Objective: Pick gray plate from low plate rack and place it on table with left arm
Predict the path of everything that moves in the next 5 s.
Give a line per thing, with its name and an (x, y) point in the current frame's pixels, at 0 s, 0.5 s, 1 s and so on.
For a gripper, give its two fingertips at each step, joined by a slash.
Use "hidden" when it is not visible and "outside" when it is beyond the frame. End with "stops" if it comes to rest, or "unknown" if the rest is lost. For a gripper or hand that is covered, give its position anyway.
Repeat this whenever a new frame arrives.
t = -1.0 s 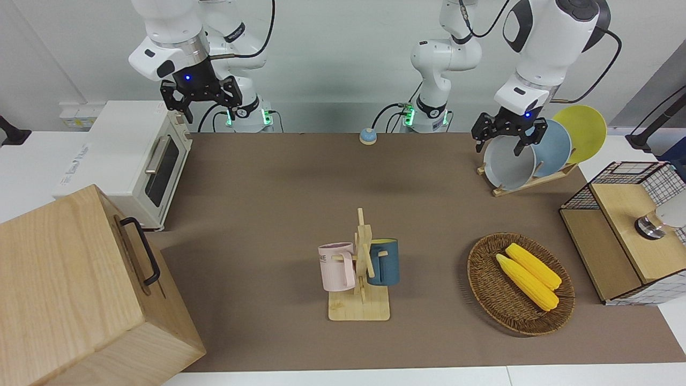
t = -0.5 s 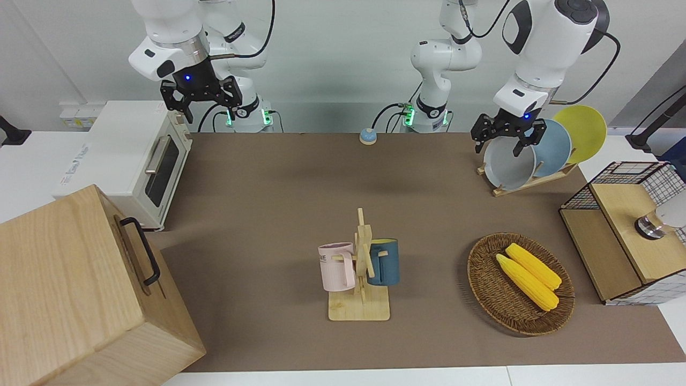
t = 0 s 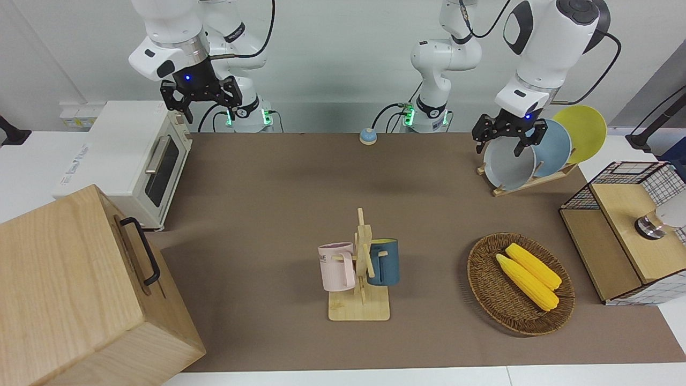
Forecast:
gray plate: (509, 161) (509, 161) (509, 161) (509, 161) (509, 161) (509, 161) (509, 161) (509, 161) (510, 161) (512, 159) (518, 149)
robot's left gripper: (480, 152)/(515, 154) (493, 151)/(528, 152) (527, 136)/(562, 138) (541, 121)/(573, 123) (534, 121)/(566, 122) (524, 131)/(555, 132) (514, 144)/(543, 144) (511, 152)/(538, 152) (519, 155)/(525, 155) (519, 154)/(524, 154) (530, 142)/(534, 142)

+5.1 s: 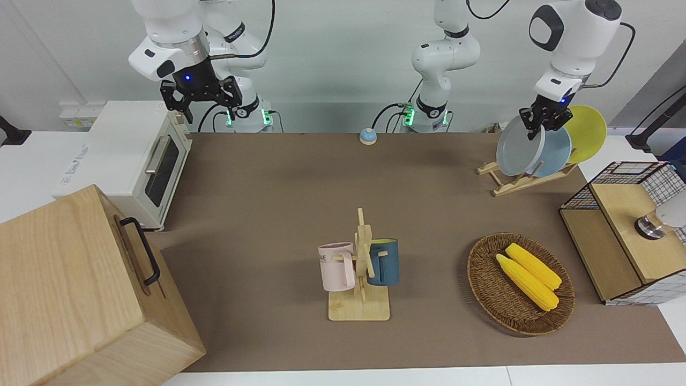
gray plate: (520, 146) (494, 147) (469, 147) (444, 148) (438, 157) (436, 163) (434, 167) (430, 171) (427, 176) stops
robot's left gripper: (531, 138)/(534, 138) (512, 129)/(516, 129) (478, 131)/(480, 131) (456, 145)/(458, 146) (448, 155)/(450, 155) (446, 163)/(449, 164) (447, 166)/(449, 166) (438, 164)/(456, 172) (442, 169)/(464, 177) (469, 154)/(498, 158) (485, 125)/(517, 127)

